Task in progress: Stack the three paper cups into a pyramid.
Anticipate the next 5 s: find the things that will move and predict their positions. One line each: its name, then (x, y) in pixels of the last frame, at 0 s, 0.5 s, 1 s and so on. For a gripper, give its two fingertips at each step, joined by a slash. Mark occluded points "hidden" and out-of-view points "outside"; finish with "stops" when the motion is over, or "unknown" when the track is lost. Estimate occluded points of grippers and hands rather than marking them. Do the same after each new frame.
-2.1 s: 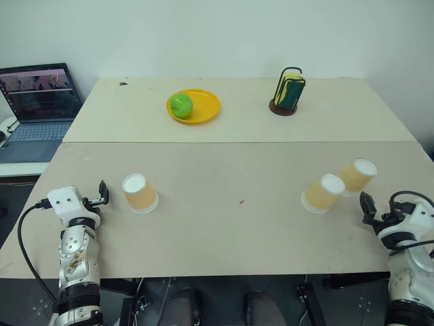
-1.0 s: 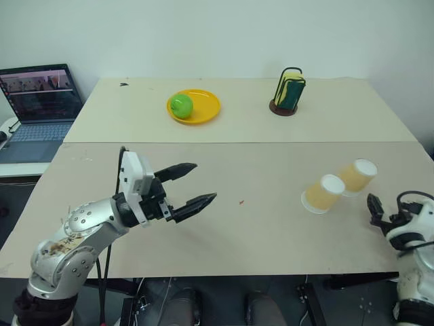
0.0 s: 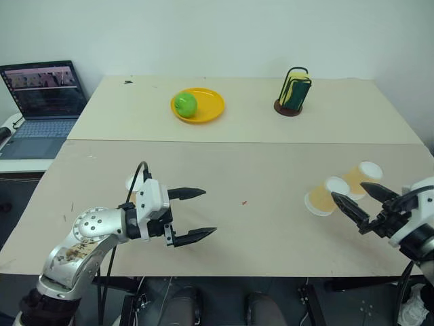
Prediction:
tan paper cup: (326, 196) (326, 196) (322, 194) (321, 195) (305, 193) (250, 199) (235, 196) (230, 197) stops
right gripper: (331, 192)/(360, 183) (325, 193)/(350, 187) (315, 187)/(340, 181) (312, 185)/(336, 179) (298, 185)/(317, 174) (243, 200)/(254, 176) (226, 197)/(237, 175) (221, 198)/(232, 176) (223, 202)/(234, 178) (249, 207)/(262, 185) (319, 170)/(346, 161)

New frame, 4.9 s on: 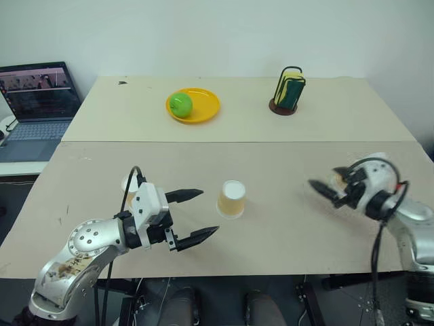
tan paper cup: (355, 178) (355, 178) (352, 177) (352, 177) (352, 177) (337, 181) (301, 191) (264, 202) (265, 200) (262, 200) (261, 202)
right gripper: (308, 181)/(332, 169) (365, 126)/(400, 129) (349, 153)/(379, 153) (343, 162)/(371, 161) (345, 162)/(367, 162) (332, 168)/(350, 164) (295, 184)/(309, 172) (258, 200)/(269, 179) (258, 198)/(269, 179) (254, 198)/(265, 179) (253, 201)/(264, 180)

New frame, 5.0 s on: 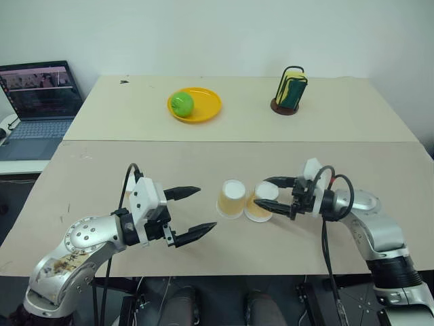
left gripper: (201, 189)/(217, 223) (201, 189)/(217, 223) (201, 189)/(217, 223) (201, 190)/(217, 224) (202, 190)/(218, 224) (202, 187)/(219, 222) (204, 184)/(221, 219) (205, 182)/(223, 216) (194, 186)/(213, 217) (153, 174)/(182, 192) (115, 174)/(151, 181)
right gripper: (253, 201)/(264, 180) (255, 203)/(266, 181) (258, 207)/(270, 183) (263, 210)/(276, 187) (272, 214)/(284, 192) (279, 211)/(294, 193) (268, 203)/(283, 185) (280, 216)/(293, 196) (300, 183)/(315, 153) (273, 211)/(282, 178) (274, 208)/(283, 176)

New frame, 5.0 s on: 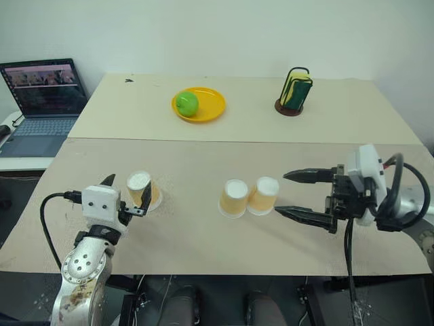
tan paper cup: (144, 192) (145, 192) (147, 192) (180, 154) (241, 150) (258, 152) (255, 165) (259, 171) stops
left gripper: (115, 174)/(151, 181) (131, 173)/(160, 180) (134, 173)/(157, 178) (168, 130)/(193, 145) (234, 122)/(255, 143) (258, 123)/(275, 146) (258, 139)/(273, 160) (263, 145)/(277, 168) (262, 145)/(277, 175) (253, 139)/(269, 168) (242, 129)/(260, 157)
right gripper: (274, 208)/(283, 176) (280, 203)/(291, 171) (281, 205)/(293, 175) (281, 204)/(294, 175) (277, 211)/(290, 183) (277, 214)/(292, 187) (278, 213)/(294, 187) (281, 213)/(298, 187) (281, 213)/(299, 187) (282, 210)/(300, 184) (282, 209)/(299, 183)

